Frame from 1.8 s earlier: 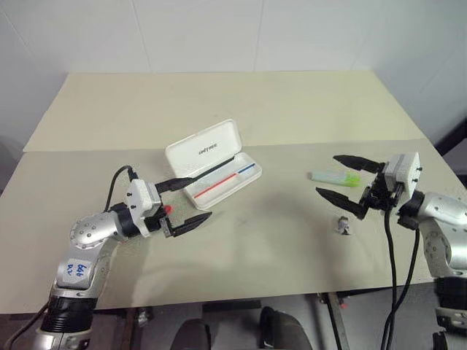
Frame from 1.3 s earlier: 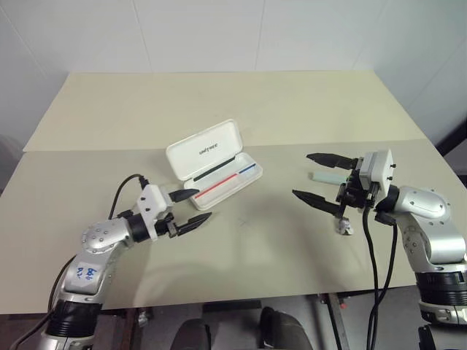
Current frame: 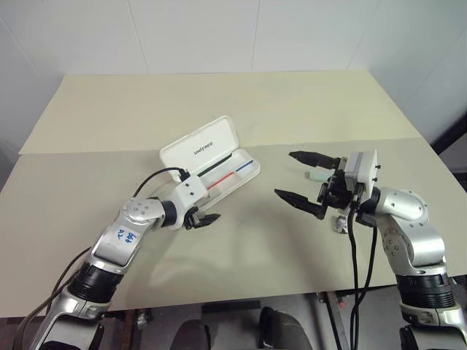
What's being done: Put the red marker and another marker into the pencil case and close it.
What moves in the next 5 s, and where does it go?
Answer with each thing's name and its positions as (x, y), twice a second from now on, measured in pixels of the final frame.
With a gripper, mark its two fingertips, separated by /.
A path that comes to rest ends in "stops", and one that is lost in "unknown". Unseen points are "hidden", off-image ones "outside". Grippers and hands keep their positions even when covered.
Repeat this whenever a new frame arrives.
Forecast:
white pencil case: (211, 162) (217, 164) (232, 178) (247, 196) (252, 205) (252, 200) stops
left gripper: (207, 194)/(220, 215) (217, 196)/(224, 206) (224, 213)/(227, 218) (229, 230)/(232, 236) (233, 237)/(235, 247) (235, 222)/(238, 254) (221, 217)/(227, 253) (220, 222)/(228, 259) (213, 216)/(225, 253) (187, 212)/(203, 246) (135, 214)/(157, 243)
right gripper: (289, 154)/(274, 190) (289, 147)/(275, 185) (291, 146)/(277, 185) (294, 148)/(280, 187) (300, 161)/(289, 199) (307, 188)/(305, 228) (301, 194)/(304, 234) (294, 189)/(297, 228) (290, 185)/(293, 224) (286, 184)/(290, 223) (282, 185)/(288, 226)

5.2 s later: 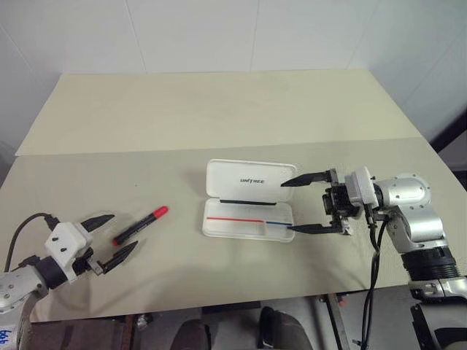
red and black marker: (140, 226) (142, 225) (147, 226) (172, 214) (220, 208) (246, 207) (250, 208) (250, 208) (247, 208) (246, 208) (243, 209)
left gripper: (115, 215)/(138, 241) (134, 209)/(155, 231) (148, 220)/(157, 229) (178, 208)/(183, 216) (227, 202)/(229, 212) (251, 202)/(253, 211) (258, 194)/(262, 223) (258, 199)/(262, 238) (231, 188)/(239, 227) (207, 172)/(219, 211) (193, 165)/(208, 205)
right gripper: (280, 185)/(287, 227) (276, 193)/(285, 239) (278, 193)/(287, 238) (291, 192)/(296, 232) (307, 194)/(306, 234) (319, 196)/(312, 237) (323, 195)/(314, 235) (328, 201)/(322, 242) (334, 181)/(327, 214) (326, 164)/(319, 192) (326, 158)/(317, 182)

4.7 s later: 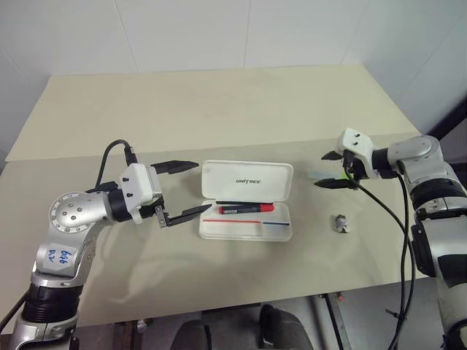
pale blue highlighter with green cap: (331, 176) (325, 175) (325, 176) (322, 181) (325, 184) (305, 197) (269, 212) (241, 220) (231, 228) stops
left gripper: (199, 165)/(212, 205) (189, 166)/(206, 206) (187, 163)/(203, 205) (190, 165)/(206, 207) (195, 176)/(207, 216) (196, 194)/(203, 234) (186, 203)/(194, 243) (183, 208)/(191, 247) (183, 207)/(192, 246) (184, 206)/(193, 245) (190, 203)/(198, 242)
right gripper: (321, 158)/(314, 184) (330, 157)/(320, 181) (320, 171)/(314, 182) (317, 172)/(313, 183) (318, 175)/(316, 187) (296, 187)/(296, 202) (262, 202)/(263, 218) (233, 211)/(234, 227) (224, 219)/(225, 234) (223, 214)/(225, 232) (223, 201)/(223, 235)

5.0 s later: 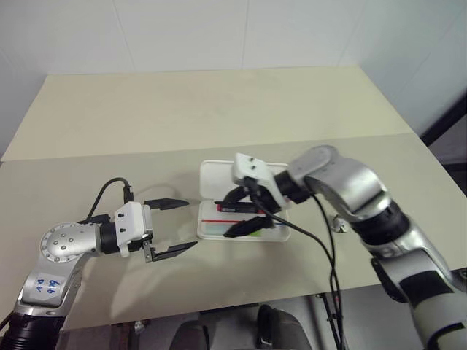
small grey and white figurine: (339, 224) (336, 221) (339, 223) (340, 223) (339, 222) (332, 216) (306, 220) (270, 230) (271, 224) (273, 222) (275, 221)
left gripper: (190, 203)/(198, 242) (209, 210)/(216, 249) (215, 212)/(221, 252) (218, 212)/(223, 251) (218, 209)/(224, 248) (216, 207)/(222, 245) (210, 207)/(218, 245) (206, 210)/(216, 249) (206, 206)/(217, 244) (200, 203)/(210, 240) (194, 200)/(204, 236)
right gripper: (223, 201)/(223, 235) (301, 209)/(296, 237) (325, 210)/(313, 232) (338, 214)/(322, 230) (343, 218)/(333, 225) (335, 214)/(328, 220) (310, 216)/(306, 226) (273, 224)/(271, 235) (274, 218)/(272, 229) (285, 207)/(285, 228) (297, 196)/(298, 227)

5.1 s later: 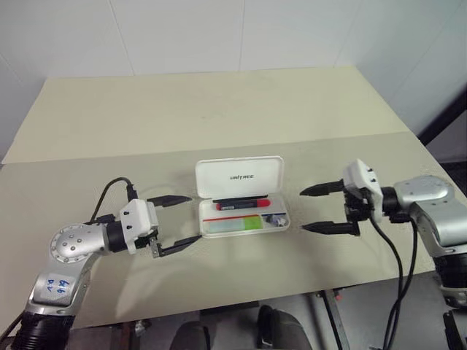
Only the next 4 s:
white pencil case: (242, 196) (242, 196) (242, 196) (242, 197) (244, 207) (248, 218) stops
pale blue highlighter with green cap: (234, 225) (233, 225) (233, 225) (233, 225) (235, 227) (238, 231) (241, 232) hidden hidden
left gripper: (193, 199)/(202, 236) (181, 198)/(186, 214) (169, 191)/(170, 194) (186, 176)/(188, 179) (213, 183)/(214, 186) (231, 200)/(231, 203) (247, 213)/(247, 216) (250, 212)/(251, 215) (236, 188)/(236, 191)
right gripper: (299, 194)/(301, 227) (313, 184)/(312, 217) (313, 178)/(310, 210) (307, 178)/(303, 210) (305, 178)/(299, 210) (306, 174)/(299, 206) (309, 170)/(301, 202) (307, 174)/(299, 206) (301, 176)/(294, 207)

